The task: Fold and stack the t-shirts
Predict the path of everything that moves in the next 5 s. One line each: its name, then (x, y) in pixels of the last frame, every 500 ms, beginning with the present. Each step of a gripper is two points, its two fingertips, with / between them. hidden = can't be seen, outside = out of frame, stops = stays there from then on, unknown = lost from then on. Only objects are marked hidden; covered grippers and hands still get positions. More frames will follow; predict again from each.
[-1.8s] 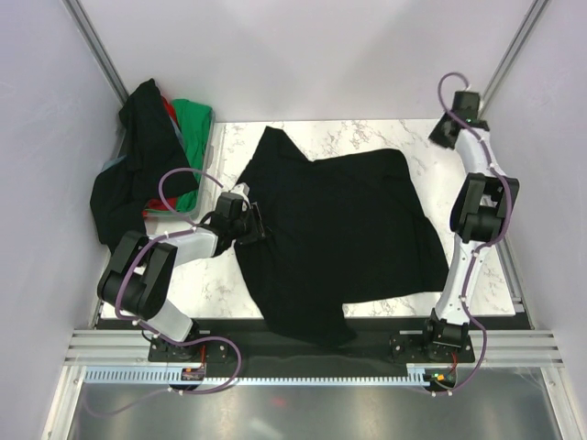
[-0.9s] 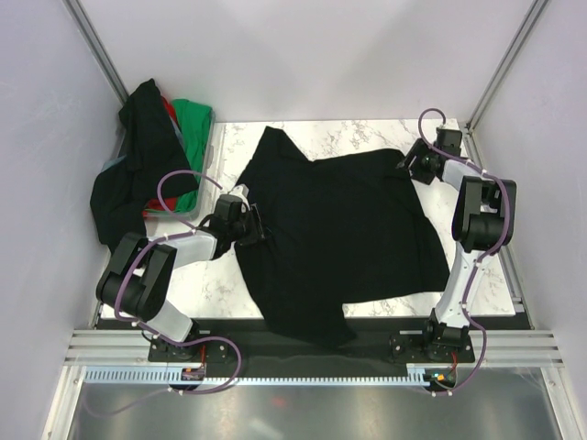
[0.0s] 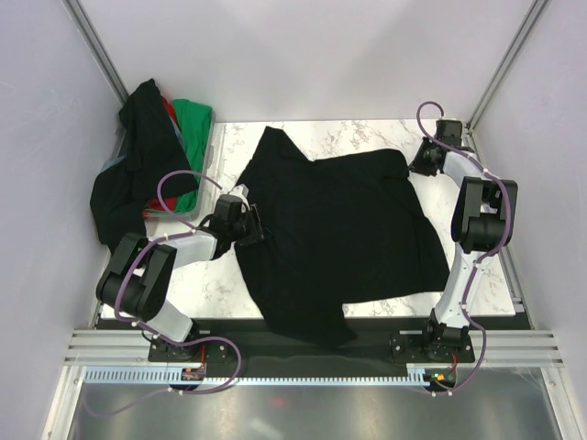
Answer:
robot's left gripper: (262, 235)/(271, 232) (262, 235)/(271, 232) (262, 235)/(271, 233) (262, 235)/(271, 233) (262, 235)/(271, 233) (262, 235)/(271, 233) (262, 235)/(271, 233) (262, 235)/(271, 233) (262, 235)/(271, 233) (262, 235)/(273, 232) (264, 254)/(280, 252)
robot's right gripper: (410, 168)/(413, 170) (407, 165)/(416, 170) (403, 170)/(410, 173) (404, 172)/(412, 175) (405, 177)/(409, 178) (405, 176)/(409, 178) (406, 175)/(409, 176) (408, 175)/(408, 175) (433, 132)/(433, 132) (424, 140)/(443, 154) (379, 197)/(403, 209)

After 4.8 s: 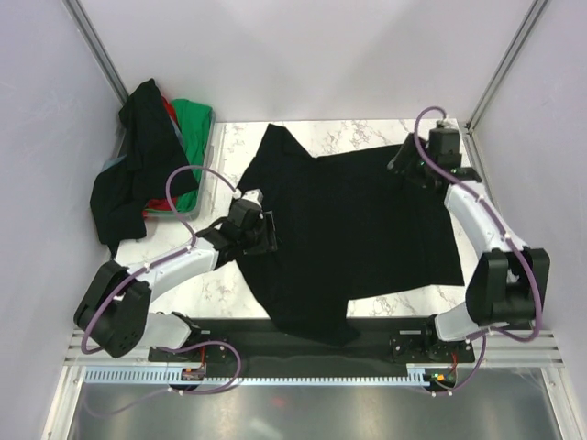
black t-shirt: (341, 226) (338, 221) (333, 204) (330, 194) (330, 194) (330, 194) (332, 193) (334, 190) (332, 194) (328, 202) (327, 205)
robot's left gripper: (265, 244)/(281, 242) (262, 258)/(277, 254) (239, 210)/(251, 202) (239, 198)/(257, 191) (252, 294)/(271, 290) (278, 284)/(294, 279) (283, 271)/(283, 271) (253, 240)/(253, 240) (245, 241)/(245, 241) (225, 237)/(225, 237) (226, 235)/(226, 235)
robot's right gripper: (392, 165)/(416, 178) (378, 221)/(403, 234) (369, 176)/(392, 188) (386, 169)/(413, 181) (421, 228)/(447, 246) (416, 236)/(441, 255) (419, 239)/(442, 259) (429, 222)/(446, 238) (437, 237)/(437, 237) (453, 234)/(453, 234) (451, 240)/(451, 240)

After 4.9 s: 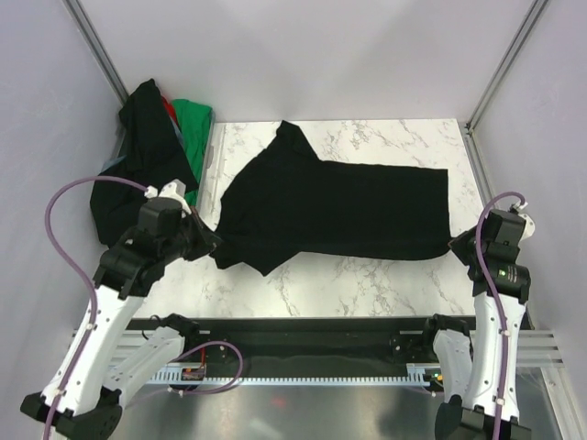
black t-shirt: (327, 205) (328, 204) (327, 203) (327, 203) (327, 201) (327, 192) (328, 219) (328, 228) stops
robot's left gripper: (221, 238)/(221, 238) (242, 207)/(242, 207) (243, 184)/(262, 179) (217, 243)/(243, 234) (223, 252)/(246, 239) (230, 226)/(230, 226) (216, 252)/(218, 250) (204, 253)/(226, 232) (239, 147)/(263, 136) (268, 149)/(287, 141) (283, 153)/(283, 153)
robot's right gripper: (453, 240)/(453, 240) (443, 234)/(443, 234) (427, 197)/(448, 218) (424, 243)/(443, 264) (432, 238)/(446, 253) (440, 234)/(440, 234) (443, 259)/(443, 259) (441, 239)/(456, 265) (389, 226)/(413, 241) (375, 225)/(400, 235) (392, 196)/(418, 211)

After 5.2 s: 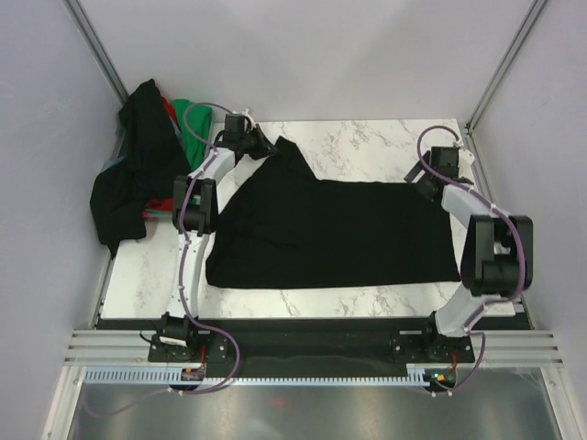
black t-shirt: (327, 228) (327, 228) (327, 228) (327, 229) (327, 232) (327, 235) (326, 246) (324, 244) (313, 238) (289, 238) (288, 235)
robot's left gripper: (279, 152)/(279, 152) (279, 151)/(279, 151) (279, 151)/(279, 151) (277, 152)/(277, 152) (266, 121)/(266, 121) (244, 186)/(244, 186) (226, 264)/(238, 253) (235, 258)/(250, 246) (267, 207)/(281, 196) (283, 155)/(304, 146) (219, 225)/(243, 218)
robot's right gripper: (413, 180)/(435, 197) (437, 173)/(457, 187) (440, 180)/(452, 188) (440, 184)/(440, 184) (442, 169)/(442, 169) (443, 205)/(443, 205) (442, 222)/(458, 240) (388, 213)/(410, 225) (336, 247)/(356, 260) (292, 230)/(318, 239) (281, 205)/(308, 211)

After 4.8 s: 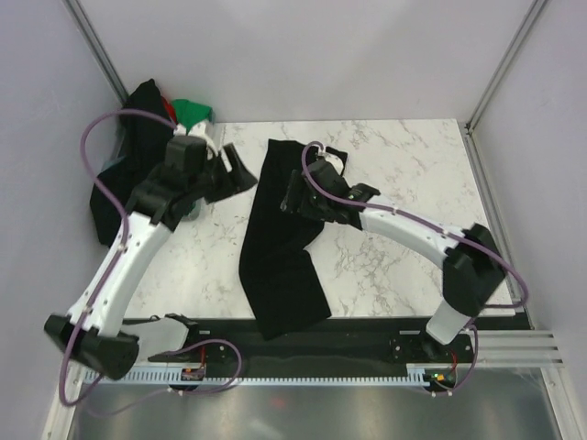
black t-shirt: (288, 235) (288, 235) (296, 213) (299, 209) (299, 209) (299, 209) (299, 207) (297, 219) (295, 200) (295, 191) (294, 183)
robot's left gripper: (234, 187)/(257, 179) (211, 243)/(235, 238) (214, 244)/(236, 240) (236, 259)/(255, 256) (253, 295)/(271, 290) (271, 291)/(279, 289) (271, 284)/(271, 284) (262, 304)/(262, 304) (268, 252)/(268, 252) (259, 206)/(259, 206) (262, 194)/(262, 194)
robot's right gripper: (284, 205)/(312, 212) (290, 190)/(313, 197) (293, 149)/(313, 157) (312, 155)/(336, 161) (335, 281)/(355, 281) (335, 293)/(343, 293) (342, 287)/(342, 287) (340, 305)/(340, 305) (328, 243)/(328, 243) (328, 201)/(328, 201) (326, 190)/(326, 190)

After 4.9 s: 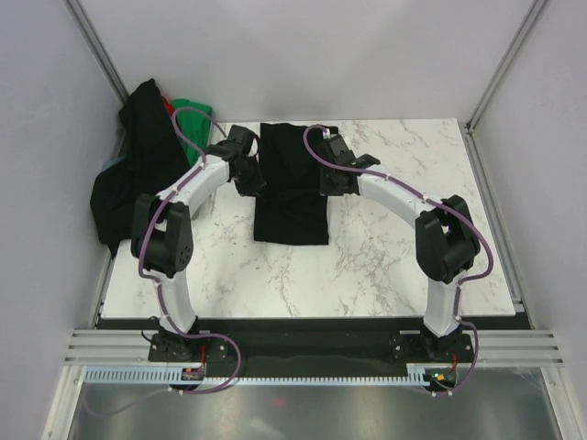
black t-shirt: (294, 183) (294, 183) (294, 182) (294, 181) (294, 182) (294, 182) (294, 182) (294, 184) (294, 187) (295, 195) (297, 206)
robot's left gripper: (262, 195)/(262, 195) (256, 182)/(268, 177) (237, 189)/(259, 179) (238, 243)/(257, 233) (246, 236)/(262, 228) (253, 239)/(263, 234) (250, 238)/(265, 230) (246, 239)/(260, 232) (256, 236)/(256, 236) (268, 263)/(268, 263) (259, 249)/(259, 249)
robot's right gripper: (327, 192)/(327, 192) (313, 181)/(330, 182) (318, 193)/(343, 196) (312, 234)/(331, 237) (314, 237)/(321, 238) (316, 238)/(320, 238) (317, 237)/(320, 238) (318, 238)/(320, 238) (319, 239)/(319, 239) (333, 260)/(333, 260) (338, 248)/(338, 248)

